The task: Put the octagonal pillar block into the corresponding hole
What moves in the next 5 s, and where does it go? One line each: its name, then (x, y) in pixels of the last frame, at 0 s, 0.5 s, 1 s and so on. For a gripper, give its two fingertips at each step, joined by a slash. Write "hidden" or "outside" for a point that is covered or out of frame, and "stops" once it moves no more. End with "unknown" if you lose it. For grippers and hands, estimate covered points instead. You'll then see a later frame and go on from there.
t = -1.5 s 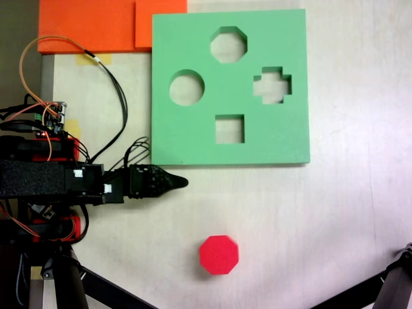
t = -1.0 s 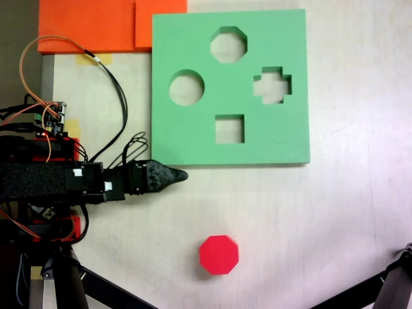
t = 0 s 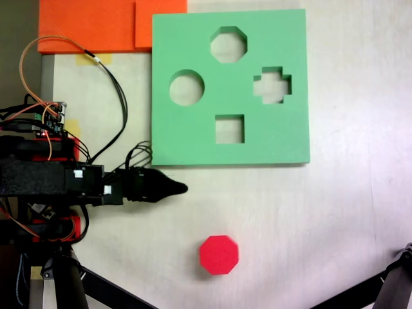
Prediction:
red octagonal pillar block: (219, 255) (219, 255) (219, 255) (219, 255) (219, 255) (219, 255) (219, 255) (223, 252) (209, 241) (202, 179) (204, 128)
gripper: (187, 188)/(162, 186) (184, 217)/(164, 198) (187, 228)/(162, 197) (222, 265)/(175, 204) (247, 275)/(201, 217) (248, 279)/(204, 222) (237, 272)/(205, 229) (230, 266)/(202, 228) (217, 253)/(191, 217) (222, 190)/(184, 162) (221, 117)/(180, 101)

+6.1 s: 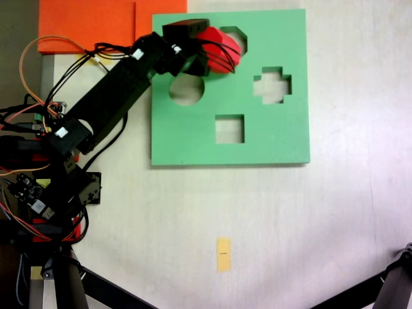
red octagonal pillar block: (220, 50) (222, 46) (225, 41) (227, 40) (227, 38) (226, 38) (224, 37) (225, 38) (227, 40) stops
gripper: (240, 49)/(199, 41) (248, 38)/(207, 30) (248, 37)/(208, 29) (249, 38)/(210, 30) (249, 33)/(209, 30) (245, 30)/(204, 27) (244, 27)/(203, 25) (245, 32)/(204, 29) (253, 38)/(213, 32) (263, 41)/(221, 33) (259, 47)/(187, 41)

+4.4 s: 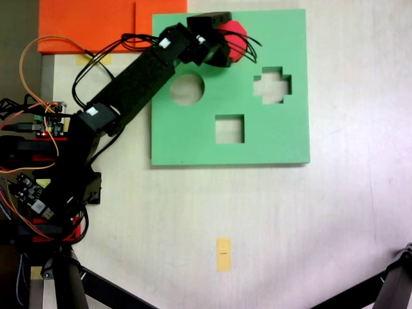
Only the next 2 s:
gripper: (260, 42)/(221, 34) (264, 38)/(195, 29) (238, 135)/(210, 134) (217, 197)/(186, 191) (190, 184)/(163, 184)

